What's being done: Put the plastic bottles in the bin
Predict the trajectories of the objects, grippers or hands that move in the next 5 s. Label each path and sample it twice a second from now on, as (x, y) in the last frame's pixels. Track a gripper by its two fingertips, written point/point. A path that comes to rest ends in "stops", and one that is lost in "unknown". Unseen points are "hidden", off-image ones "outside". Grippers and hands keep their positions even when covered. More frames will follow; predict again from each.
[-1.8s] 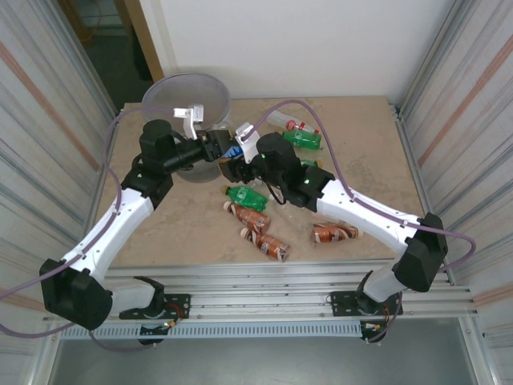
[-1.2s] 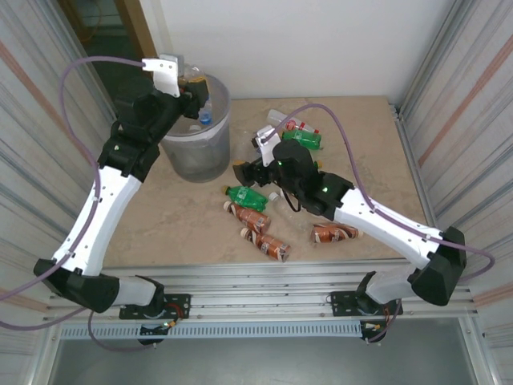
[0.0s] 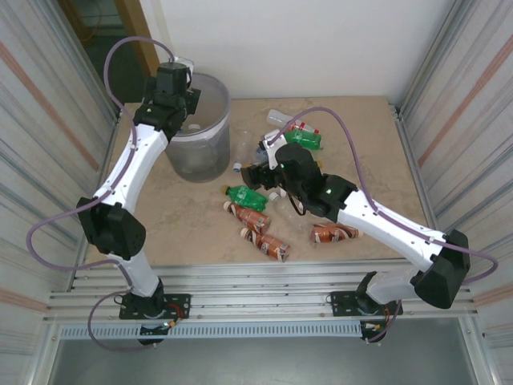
brown coffee bottle: (266, 245) (266, 245) (266, 245) (266, 244) (265, 243) (263, 243) (262, 230) (260, 200) (258, 169) (254, 149) (251, 144)
robot's left gripper: (156, 83)/(186, 92) (158, 89)/(192, 98) (159, 133)/(193, 135) (164, 150)/(193, 147) (165, 151)/(193, 147) (163, 155)/(190, 149) (159, 155)/(187, 149) (160, 155)/(187, 149) (168, 151)/(193, 146) (207, 136)/(224, 137) (242, 131)/(253, 135)
robot's right gripper: (247, 166)/(274, 152) (251, 173)/(277, 160) (254, 221)/(276, 205) (269, 252)/(289, 236) (268, 257)/(285, 242) (268, 256)/(278, 244) (267, 253)/(277, 241) (264, 249)/(274, 236) (253, 210)/(266, 199) (249, 168)/(263, 161) (243, 166)/(256, 158)

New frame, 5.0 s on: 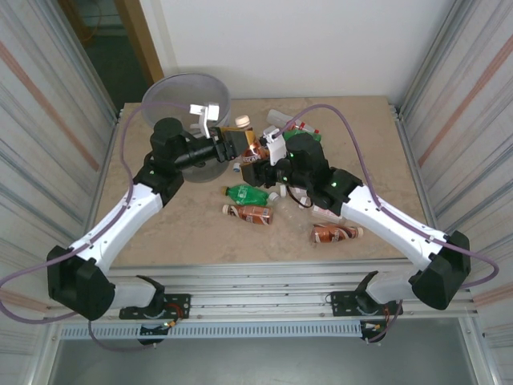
brown coffee bottle: (251, 144) (251, 142) (235, 127) (212, 119) (192, 112) (192, 123) (197, 127) stops
robot's left gripper: (244, 132)/(253, 135) (250, 133)/(254, 134) (230, 106)/(236, 109) (190, 74)/(200, 75) (189, 89)/(199, 91) (192, 102)/(201, 104) (186, 103)/(206, 107) (186, 101)/(210, 105) (192, 133)/(221, 137) (177, 165)/(205, 162) (160, 175)/(187, 167)
robot's right gripper: (242, 166)/(255, 157) (242, 165)/(255, 157) (242, 164)/(268, 150) (259, 164)/(287, 154) (261, 166)/(289, 157) (261, 166)/(289, 158) (261, 167)/(289, 159) (258, 175)/(285, 166) (256, 195)/(282, 185) (247, 203)/(272, 191) (240, 213)/(262, 198)

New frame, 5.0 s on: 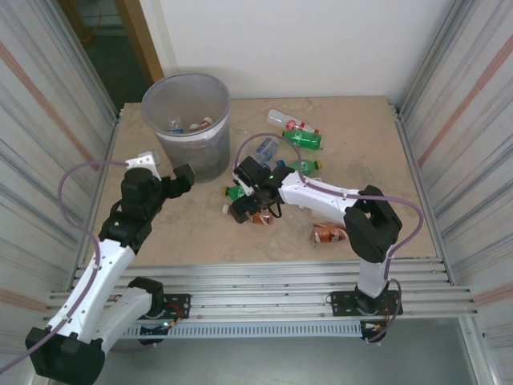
brown coffee bottle: (248, 213) (248, 214) (246, 218) (244, 219) (241, 221) (232, 199) (240, 167) (242, 157) (241, 154) (236, 143) (213, 106)
robot's left gripper: (160, 174)/(187, 167) (160, 176)/(187, 168) (159, 176)/(186, 168) (158, 176)/(185, 168) (156, 178)/(183, 169) (159, 176)/(184, 167) (195, 152)/(216, 152) (225, 139)/(241, 141) (235, 139)/(243, 140) (235, 136)/(241, 137) (199, 78)/(210, 81)
robot's right gripper: (240, 213)/(262, 198) (242, 222)/(263, 207) (243, 229)/(259, 215) (245, 236)/(258, 224) (244, 238)/(255, 227) (239, 219)/(250, 208) (241, 191)/(254, 182) (237, 179)/(251, 171) (237, 176)/(250, 168) (235, 173)/(260, 158) (269, 164)/(298, 154)

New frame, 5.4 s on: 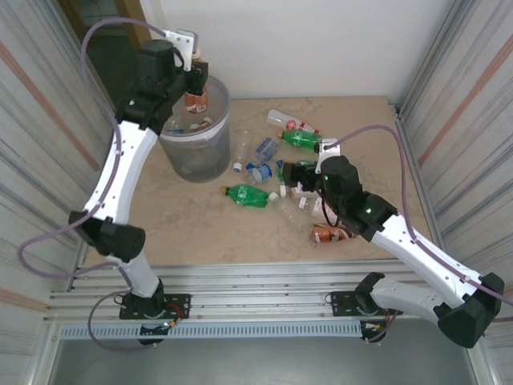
brown coffee bottle: (196, 83) (200, 105) (202, 116) (204, 124) hidden hidden (205, 124) stops
robot's left gripper: (190, 62)/(201, 65) (199, 81)/(208, 84) (201, 93)/(211, 96) (201, 103)/(218, 107) (197, 100)/(221, 105) (202, 115)/(233, 125) (206, 129)/(236, 136) stops
robot's right gripper: (290, 162)/(320, 159) (298, 163)/(328, 163) (300, 164)/(331, 165) (307, 166)/(337, 169) (321, 176)/(350, 186) (333, 212)/(356, 231) (325, 222)/(345, 244) (318, 223)/(337, 245) (318, 227)/(336, 248) (323, 234)/(336, 249) (332, 225)/(342, 238)

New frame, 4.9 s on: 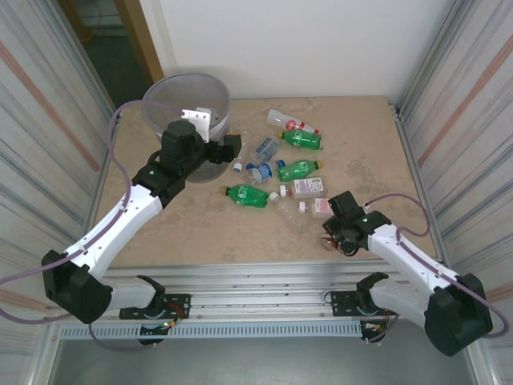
brown coffee bottle: (340, 233) (320, 190) (298, 141) (280, 131) (262, 127) (232, 110) (198, 94) (188, 108) (189, 121) stops
robot's left gripper: (207, 130)/(236, 136) (215, 131)/(242, 136) (245, 115)/(265, 122) (263, 117)/(275, 123) (267, 119)/(273, 122) (238, 103)/(247, 106) (190, 65)/(202, 68) (187, 85)/(198, 89) (178, 98)/(197, 104) (176, 98)/(199, 104) (177, 102)/(202, 106)
robot's right gripper: (330, 227)/(341, 240) (333, 190)/(346, 198) (287, 154)/(301, 152) (259, 145)/(271, 139) (251, 144)/(263, 137) (254, 145)/(279, 133) (279, 155)/(306, 149) (289, 159)/(317, 155) (290, 163)/(317, 159) (291, 162)/(318, 159) (298, 163)/(327, 164)

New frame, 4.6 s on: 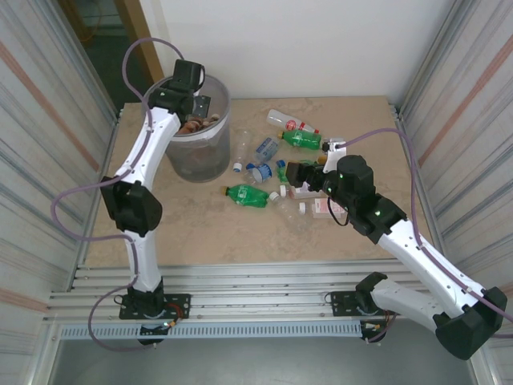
clear bottle with white cap: (290, 213) (290, 213) (290, 213) (290, 213) (290, 213) (288, 214) (287, 212) (287, 209) (281, 200) (268, 184) (255, 168)
robot's left gripper: (177, 99)/(199, 105) (176, 103)/(202, 106) (178, 124)/(208, 127) (183, 148)/(209, 148) (180, 148)/(206, 146) (179, 150)/(206, 147) (179, 150)/(206, 147) (178, 150)/(205, 147) (181, 150)/(207, 147) (207, 140)/(227, 141) (241, 141)/(252, 144)
robot's right gripper: (291, 162)/(319, 159) (298, 163)/(326, 165) (293, 181)/(320, 183) (282, 206)/(306, 204) (280, 215)/(301, 212) (278, 222)/(298, 217) (278, 225)/(297, 221) (279, 225)/(294, 220) (279, 211)/(294, 207) (269, 188)/(284, 182) (252, 182)/(266, 173)

